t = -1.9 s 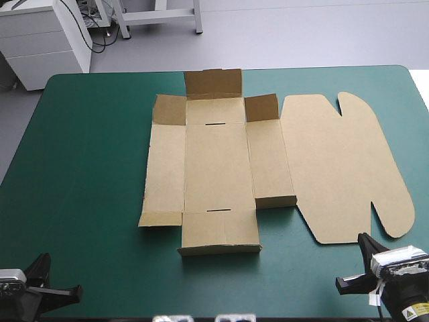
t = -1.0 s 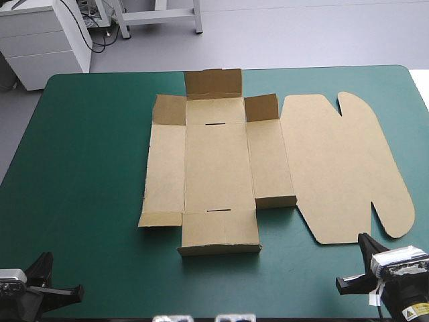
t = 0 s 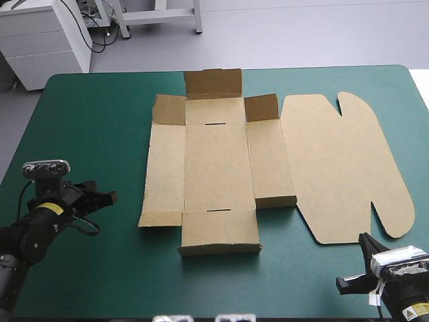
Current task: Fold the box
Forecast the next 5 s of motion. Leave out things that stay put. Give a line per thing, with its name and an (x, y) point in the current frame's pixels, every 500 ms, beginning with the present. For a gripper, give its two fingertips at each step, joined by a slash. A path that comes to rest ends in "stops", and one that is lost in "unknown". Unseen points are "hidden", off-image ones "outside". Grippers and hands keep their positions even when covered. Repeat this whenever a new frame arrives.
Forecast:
brown cardboard box: (269, 164) (269, 164) (269, 164) (269, 164) (270, 164) (271, 163) (256, 161) (245, 154) (225, 183) (228, 191) (231, 204)
left gripper: (94, 181)/(88, 182) (113, 183)/(103, 188) (133, 184)/(118, 193) (154, 183)/(139, 195) (170, 181)/(160, 191) (167, 186)/(164, 191) (148, 164)/(145, 168) (141, 119)/(137, 121) (155, 102)/(152, 101) (172, 116)/(170, 113) (184, 131)/(183, 130)
right gripper: (361, 234)/(365, 233) (361, 234)/(365, 233) (361, 234)/(365, 233) (361, 234)/(365, 233) (361, 234)/(365, 233) (361, 234)/(365, 233) (356, 233)/(361, 232) (354, 228)/(359, 227) (351, 226)/(357, 225) stops

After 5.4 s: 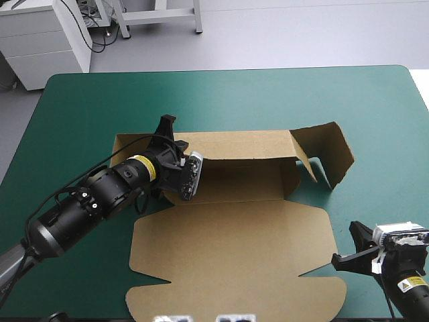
brown cardboard box: (233, 219) (233, 222) (233, 222) (233, 221) (239, 217) (243, 216) stops
left gripper: (188, 144)/(186, 148) (196, 146)/(194, 150) (196, 146)/(194, 149) (197, 143)/(195, 147) (196, 141)/(195, 145) (196, 140)/(196, 144) (198, 139)/(198, 143) (200, 138)/(200, 142) stops
right gripper: (351, 223)/(357, 221) (349, 222)/(354, 220) (349, 216)/(353, 214) (349, 213)/(353, 211) (349, 213)/(353, 212) (348, 210)/(352, 208) (347, 203)/(351, 200) (348, 148)/(352, 145) (342, 128)/(346, 124) (337, 117)/(340, 114) (329, 145)/(332, 141)

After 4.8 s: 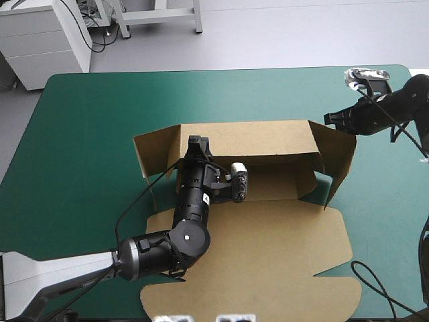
brown cardboard box: (245, 216) (245, 217) (244, 217) (245, 217) (247, 213) (247, 211) (245, 211) (241, 204) (233, 187) (231, 183) (232, 183)
left gripper: (202, 138)/(202, 142) (204, 138)/(204, 142) (204, 138)/(204, 142) (205, 138)/(205, 142) (204, 138)/(204, 142) (205, 138)/(205, 142) (206, 136)/(206, 145) (211, 132)/(210, 155) (225, 149)/(222, 168) (215, 154)/(209, 167) (179, 136)/(166, 141)
right gripper: (335, 127)/(338, 123) (323, 163)/(325, 159) (305, 183)/(307, 179) (295, 184)/(297, 179) (291, 177)/(295, 173) (291, 165)/(311, 160) (297, 163)/(306, 161) (291, 155)/(300, 153) (283, 138)/(291, 135) (282, 133)/(290, 130) (285, 133)/(293, 130)

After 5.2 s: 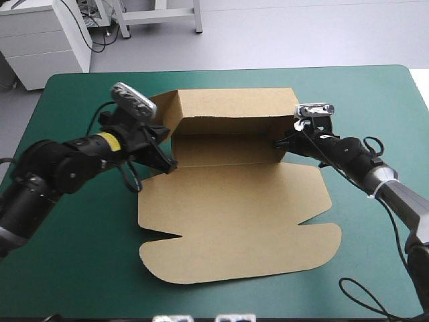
brown cardboard box: (233, 182) (233, 182) (237, 189) (249, 209) (250, 226) (247, 229) (250, 223) (253, 218) stops
left gripper: (168, 130)/(153, 133) (96, 145)/(86, 145) (74, 154)/(71, 153) (87, 155)/(84, 154) (97, 155)/(93, 155) stops
right gripper: (286, 133)/(294, 130) (286, 133)/(294, 130) (287, 135)/(295, 132) (298, 146)/(306, 144) (309, 169)/(317, 169) (308, 174)/(315, 174) (300, 160)/(308, 160) (293, 147)/(300, 145) (290, 147)/(306, 144) (289, 149)/(315, 145) (286, 158)/(317, 154)

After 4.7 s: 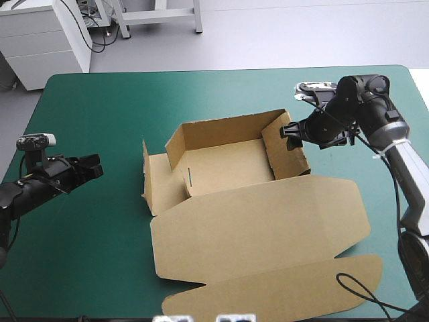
brown cardboard box: (255, 218) (255, 218) (255, 217) (255, 202) (255, 187) (250, 177) (249, 171) (253, 169) (253, 170) (254, 171) (255, 175)
left gripper: (99, 156)/(95, 155) (99, 156)/(95, 155) (99, 156)/(95, 155) (100, 159)/(96, 157) (102, 163)/(98, 159) (129, 161)/(125, 158) (151, 148)/(149, 145) (161, 123)/(159, 119) (166, 118)/(164, 114) (169, 115)/(167, 110) (171, 118)/(169, 114)
right gripper: (288, 150)/(318, 145) (286, 163)/(315, 158) (289, 166)/(303, 160) (301, 148)/(312, 144) (313, 130)/(321, 127) (307, 120)/(315, 118) (302, 115)/(309, 112) (302, 113)/(309, 111) (300, 114)/(308, 112) (300, 116)/(307, 114) (298, 118)/(306, 116)

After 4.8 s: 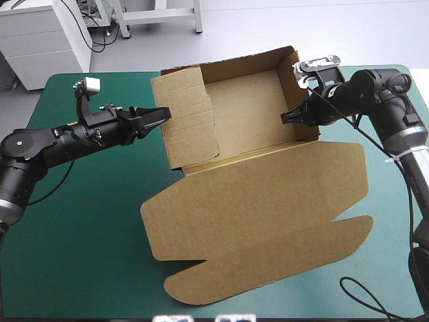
brown cardboard box: (254, 173) (256, 178) (258, 182) (261, 181) (252, 167) (255, 165) (246, 177) (236, 193) (230, 203) (230, 206) (226, 207)
left gripper: (170, 115)/(168, 109) (172, 125)/(170, 122) (175, 135)/(172, 133) (180, 138)/(173, 137) (179, 133)/(161, 135) (169, 136)/(159, 137) (171, 138)/(164, 139) (176, 140)/(169, 140) (178, 143)/(172, 143) (179, 147)/(172, 147) (183, 146)/(168, 146)
right gripper: (300, 117)/(308, 115) (294, 119)/(302, 116) (288, 119)/(295, 116) (281, 115)/(288, 113) (280, 107)/(287, 104) (283, 106)/(290, 103) (283, 118)/(290, 117) (283, 134)/(290, 133) (283, 143)/(290, 143) (281, 146)/(289, 146) (277, 151)/(294, 150)

